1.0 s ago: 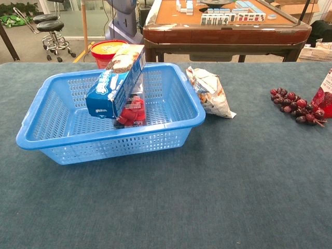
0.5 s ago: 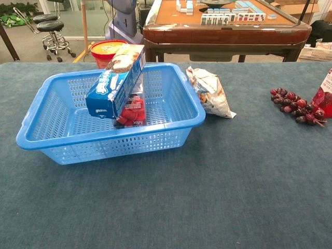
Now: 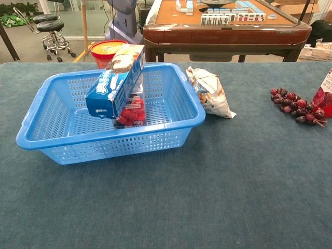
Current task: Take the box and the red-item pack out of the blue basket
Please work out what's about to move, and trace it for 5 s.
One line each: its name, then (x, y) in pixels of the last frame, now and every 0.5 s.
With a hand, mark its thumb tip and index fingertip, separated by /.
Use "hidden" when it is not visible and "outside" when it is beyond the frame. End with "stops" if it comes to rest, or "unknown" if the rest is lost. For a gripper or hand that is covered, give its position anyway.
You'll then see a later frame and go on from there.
blue Oreo box: (116, 81) (116, 81) (116, 81) (116, 81) (116, 81) (116, 81) (95, 76) (50, 62) (20, 70) (33, 96) (38, 102)
white five-fingered robot hand: outside (0, 67)/(6, 19) (39, 74)/(75, 23) (74, 83)/(118, 44) (87, 82)/(138, 57) (93, 88)/(143, 73) (73, 83)/(114, 71) (30, 67)/(67, 52) (4, 74)/(37, 60) (5, 75)/(47, 53) (36, 76)/(76, 41)

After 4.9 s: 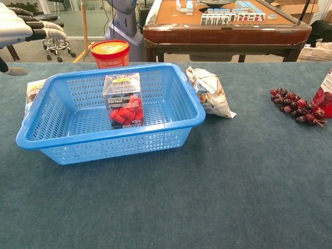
clear pack of red items: (123, 101) (123, 101) (123, 101) (129, 101) (129, 101) (127, 99) (95, 54) (39, 38) (6, 66) (3, 92) (5, 108)
white five-fingered robot hand: (27, 73)/(66, 37) (74, 91)/(118, 54) (97, 92)/(141, 62) (111, 100)/(157, 76) (111, 101)/(150, 84) (109, 99)/(144, 80) (74, 58)/(101, 28) outside outside outside outside

